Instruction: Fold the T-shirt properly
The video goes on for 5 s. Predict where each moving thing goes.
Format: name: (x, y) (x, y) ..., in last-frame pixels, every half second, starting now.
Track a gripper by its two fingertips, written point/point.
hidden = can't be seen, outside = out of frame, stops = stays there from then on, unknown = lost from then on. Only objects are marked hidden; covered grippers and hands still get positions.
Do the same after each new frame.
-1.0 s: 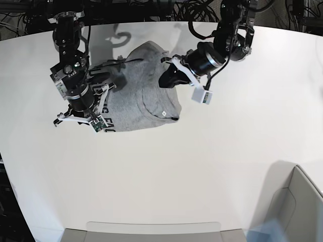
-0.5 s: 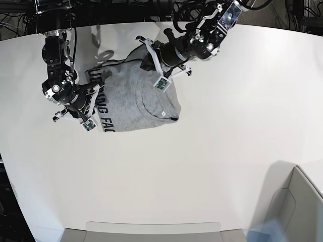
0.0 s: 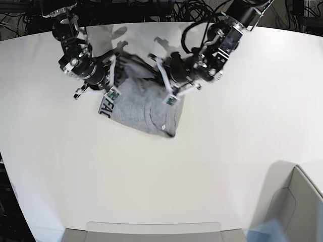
grey T-shirt with black lettering: (141, 98) (164, 113) (164, 113) (183, 122) (245, 121) stops
robot's left gripper: (155, 66)/(155, 66) (182, 118)/(182, 117) (154, 117)/(154, 117) (186, 111)/(186, 111) (250, 116)/(250, 116) (244, 130)/(244, 130) (248, 56)/(247, 56) outside outside outside outside
robot's right gripper: (102, 91)/(101, 91) (101, 93)/(100, 93) (74, 86)/(74, 87) (75, 82)/(74, 82) (75, 84)/(74, 84) (72, 96)/(71, 96) (62, 46)/(61, 46) (70, 1)/(69, 1) outside outside outside

